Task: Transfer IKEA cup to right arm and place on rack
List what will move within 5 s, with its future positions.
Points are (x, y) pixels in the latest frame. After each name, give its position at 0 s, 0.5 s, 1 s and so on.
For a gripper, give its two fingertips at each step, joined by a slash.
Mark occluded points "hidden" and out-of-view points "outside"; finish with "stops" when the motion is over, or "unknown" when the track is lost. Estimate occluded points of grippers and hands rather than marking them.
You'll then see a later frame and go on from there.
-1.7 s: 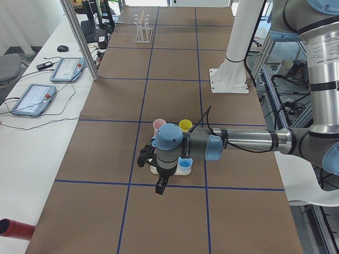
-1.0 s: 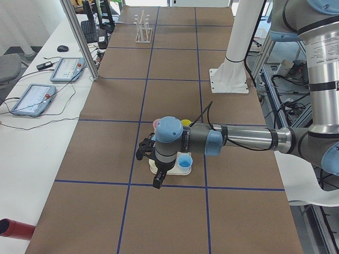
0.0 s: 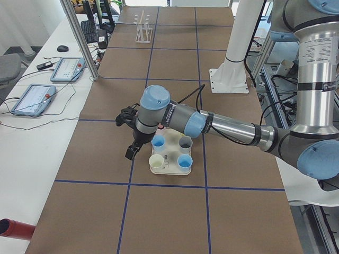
cream cup: (156, 162) (156, 162) (156, 162) (156, 162) (156, 162) (156, 162) (156, 162) (156, 162) (150, 158) (143, 146) (146, 115)
robot's left gripper: (130, 158)/(143, 144) (117, 154)/(133, 142) (123, 157)/(138, 146) (141, 164)/(153, 151) (145, 169)/(156, 157) (143, 171)/(153, 160) (146, 170)/(153, 162) (151, 164)/(152, 164) (152, 159)/(152, 159) (137, 150)/(138, 150) (137, 114)/(137, 114)
robot's right gripper: outside outside (169, 6)/(168, 3) (171, 16)/(170, 13) (171, 19)/(170, 15) (171, 19)/(170, 16) (171, 19)/(170, 16) (171, 19)/(170, 16) (171, 19)/(169, 16) (168, 18)/(165, 15) (164, 17)/(160, 15)

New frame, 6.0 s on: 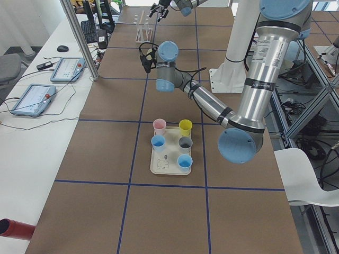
cream cup: (151, 55) (154, 46) (155, 46) (157, 47) (160, 46) (163, 46) stops
robot's left gripper: (157, 61)/(157, 61) (160, 50)/(160, 50) (161, 52)/(161, 52) (162, 52)/(162, 52) (166, 52)/(165, 52) (170, 51)/(169, 51) stops
robot's right gripper: (158, 21)/(151, 17) (158, 30)/(149, 24) (165, 41)/(156, 34) (170, 46)/(160, 40) (173, 49)/(162, 42) stops

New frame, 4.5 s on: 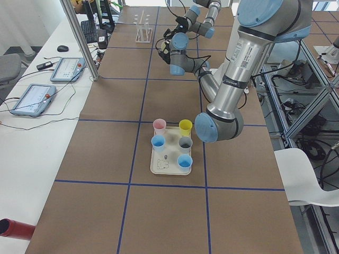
cream cup: (165, 46) (165, 46) (165, 46) (165, 46) (165, 46) (165, 46) (165, 45) (165, 42) (165, 40) (160, 33) (151, 23)
robot's left gripper: (172, 51)/(171, 51) (172, 51)/(171, 51) (172, 51)/(171, 51) (172, 50)/(172, 50) (172, 50)/(172, 49) (172, 50)/(172, 49) (173, 49)/(172, 47) (177, 51)/(170, 42) (176, 59)/(167, 47) (174, 70)/(168, 56) (173, 77)/(168, 63)
robot's right gripper: (173, 50)/(164, 43) (174, 50)/(164, 43) (172, 49)/(164, 43) (171, 49)/(164, 43) (172, 49)/(164, 42) (171, 49)/(164, 43) (171, 48)/(163, 43) (171, 48)/(163, 42) (172, 44)/(165, 38) (164, 39)/(158, 33) (154, 31)/(149, 25)

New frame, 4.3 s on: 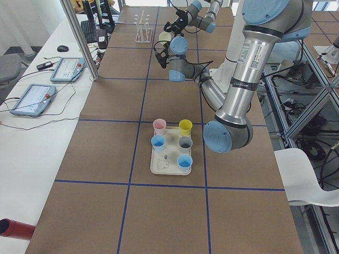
cream cup: (165, 38) (155, 28) (146, 18) (137, 9) (136, 6) (135, 5) (135, 12) (135, 14) (135, 15) (135, 17) (135, 19)
robot's left gripper: (175, 64)/(168, 51) (173, 75)/(168, 62) stops
robot's right gripper: (170, 42)/(163, 36) (158, 36)/(153, 29) (149, 24)/(144, 18) (144, 8)/(138, 1) outside outside (138, 5)/(132, 5) (138, 7)/(132, 7) (138, 8)/(132, 8) stops

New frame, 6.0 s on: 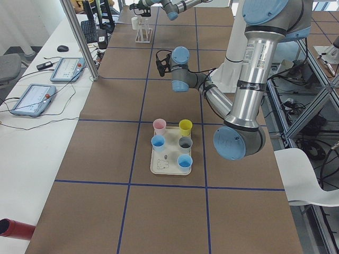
robot's left gripper: (174, 76)/(169, 62) (174, 76)/(169, 62) (171, 78)/(169, 64) (162, 97)/(165, 83) (153, 100)/(159, 87) (150, 89)/(154, 75) (148, 89)/(154, 75) (148, 119)/(157, 108) (150, 146)/(159, 135) (149, 154)/(158, 142) (150, 151)/(154, 145)
robot's right gripper: (140, 9)/(132, 8) (139, 7)/(131, 6) (142, 9)/(133, 3) (148, 12)/(140, 4) (150, 14)/(143, 6) (151, 14)/(144, 6) (153, 16)/(146, 8) (155, 17)/(149, 10) stops

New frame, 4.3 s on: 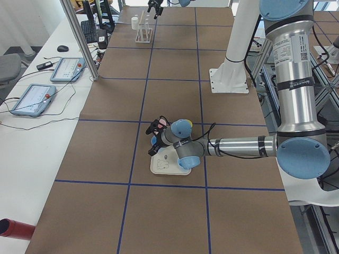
light blue cup: (158, 143) (158, 143) (158, 143) (158, 143) (158, 143) (158, 143) (158, 142) (158, 136) (153, 115) (154, 88) (155, 62)
robot's left gripper: (150, 151)/(159, 139) (149, 152)/(155, 144) (150, 149)/(154, 144) (150, 149)/(154, 143) (150, 148)/(154, 143) (152, 147)/(155, 143) (154, 144)/(154, 144) (155, 140)/(155, 140) (151, 119)/(151, 119) (155, 82)/(155, 82) (158, 61)/(158, 61)
robot's right gripper: (156, 18)/(150, 12) (156, 18)/(150, 12) (156, 19)/(150, 12) (156, 19)/(150, 13) (156, 19)/(150, 13) (156, 19)/(150, 13) (156, 19)/(150, 13) (156, 20)/(149, 13) (156, 22)/(149, 17) (155, 27)/(148, 21) (159, 38)/(150, 31)

